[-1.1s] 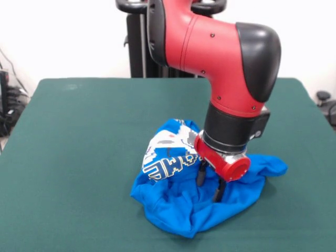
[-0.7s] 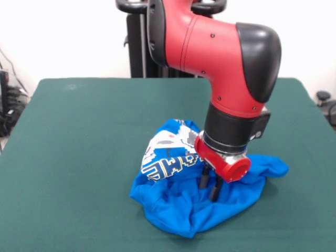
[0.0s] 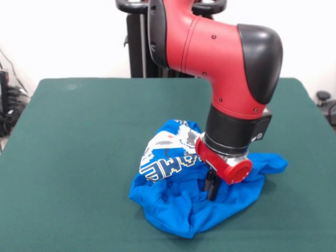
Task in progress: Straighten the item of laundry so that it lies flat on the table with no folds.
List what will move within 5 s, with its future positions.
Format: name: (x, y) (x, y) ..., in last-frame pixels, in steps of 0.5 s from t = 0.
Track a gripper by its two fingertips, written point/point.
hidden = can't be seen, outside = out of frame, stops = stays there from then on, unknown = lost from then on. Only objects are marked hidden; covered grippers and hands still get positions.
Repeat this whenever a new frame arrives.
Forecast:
blue printed T-shirt: (197, 180) (197, 180) (198, 177) (193, 164) (152, 128) (57, 75) (14, 53) (37, 55) (93, 65) (137, 57) (156, 50)
gripper: (207, 198)/(207, 198) (208, 197)/(208, 197) (215, 180)/(215, 180) (206, 143)/(206, 143) (148, 81)/(148, 81) outside outside outside (78, 11)/(78, 11) outside outside

